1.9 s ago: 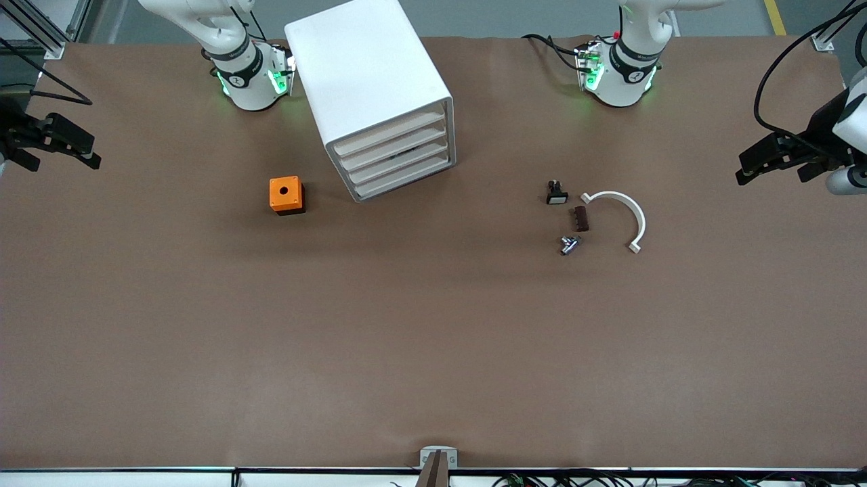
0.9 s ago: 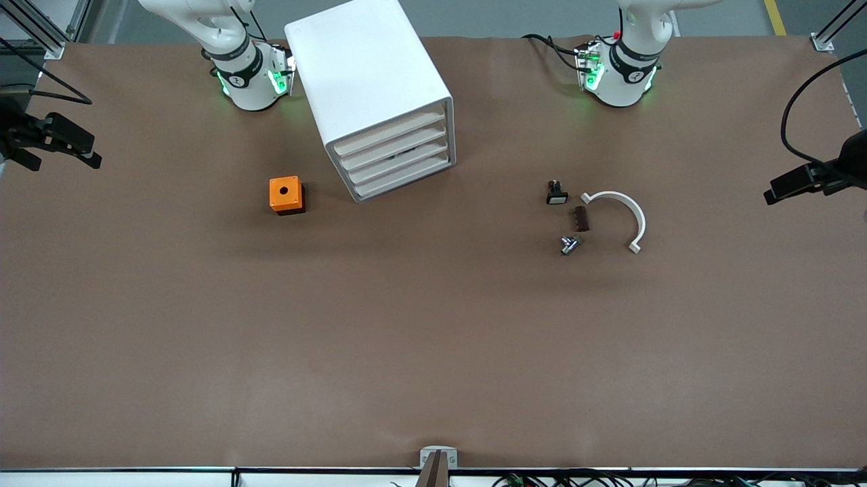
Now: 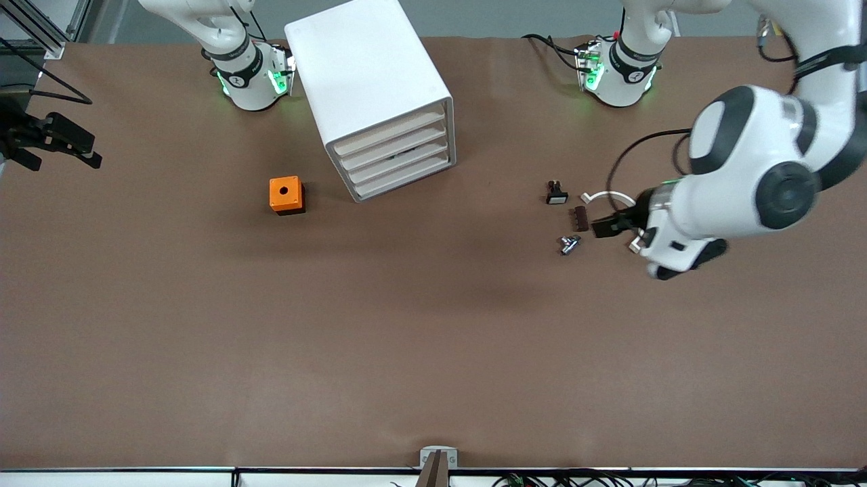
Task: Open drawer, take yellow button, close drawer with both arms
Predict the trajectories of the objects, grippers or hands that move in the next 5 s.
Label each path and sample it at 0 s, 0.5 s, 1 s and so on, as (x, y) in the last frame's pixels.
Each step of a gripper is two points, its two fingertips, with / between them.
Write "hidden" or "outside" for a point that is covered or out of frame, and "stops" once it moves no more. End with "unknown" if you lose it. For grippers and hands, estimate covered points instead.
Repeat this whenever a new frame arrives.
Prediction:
white top drawer: (370, 84) (370, 84) (370, 84) (370, 84) (370, 84) (370, 84) (370, 84) (370, 84) (371, 86) (382, 113) (390, 132)
robot's left gripper: (600, 224)/(641, 205) (500, 219)/(524, 184) (466, 186)/(477, 148) (451, 174)/(454, 145) (436, 159)/(437, 139) (426, 140)/(426, 121) (424, 127)/(422, 112) (425, 108)/(424, 100) (425, 107)/(425, 103) (433, 123)/(433, 120) (446, 148)/(446, 144)
robot's right gripper: (41, 165)/(97, 163) (41, 165)/(97, 163) (41, 165)/(97, 163) (41, 165)/(97, 163) (41, 165)/(97, 163) (41, 165)/(97, 163) (41, 165)/(97, 163) (41, 165)/(97, 163) (58, 174)/(114, 170) (73, 205)/(127, 202) (93, 206)/(144, 214)

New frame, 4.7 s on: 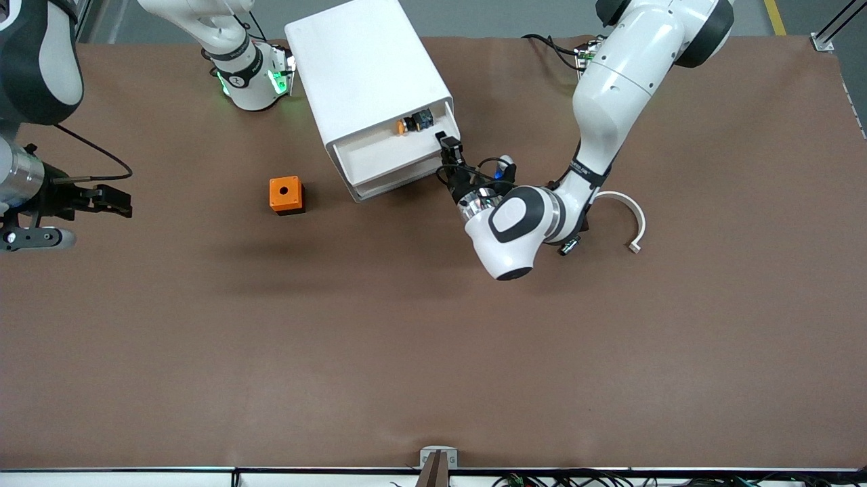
white top drawer: (386, 123) (393, 137) (399, 152) stops
yellow button with black body: (415, 122) (421, 136) (427, 149) (429, 156) (429, 156) (429, 156) (429, 156) (358, 196) (283, 239) (176, 295) (163, 331)
robot's left gripper: (438, 133)/(437, 130) (451, 156)/(451, 152) (461, 173)/(461, 166) (464, 205)/(478, 174) (457, 224)/(482, 190) (452, 250)/(482, 223) (453, 260)/(487, 238) (453, 259)/(488, 238) (450, 257)/(486, 236) (420, 230)/(457, 214) (404, 214)/(440, 197)
robot's right gripper: (74, 214)/(127, 212) (143, 195)/(188, 212) (277, 161)/(312, 190) (376, 156)/(402, 188) (412, 147)/(434, 179) (422, 139)/(443, 170) (429, 147)/(440, 164) (413, 158)/(424, 171) (295, 221)/(312, 232) (171, 287)/(190, 291) (161, 324)/(178, 326)

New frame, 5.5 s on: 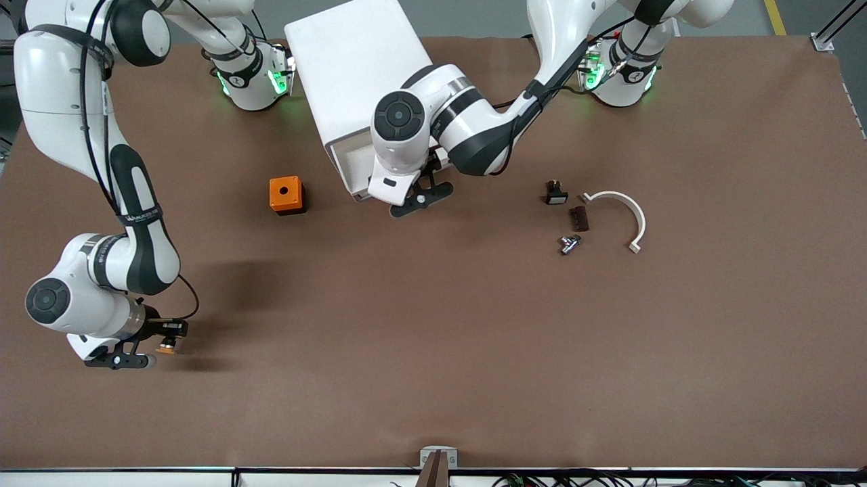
white top drawer: (389, 129) (376, 98) (370, 84) stops
robot's left gripper: (386, 189)/(422, 172) (372, 165)/(406, 148) (369, 154)/(401, 135) (376, 168)/(408, 147) (427, 218)/(463, 191) (557, 229)/(598, 204) (661, 225)/(708, 210) (704, 207)/(756, 200) (710, 187)/(758, 181) (729, 187)/(780, 182) (741, 201)/(798, 196)
robot's right gripper: (166, 332)/(182, 332) (166, 336)/(190, 336) (145, 327)/(184, 325) (116, 273)/(161, 275) (83, 240)/(134, 239) (73, 230)/(124, 229) (56, 229)/(109, 229) (54, 226)/(107, 225) (41, 193)/(95, 190) (41, 192)/(97, 189) (47, 177)/(102, 173)

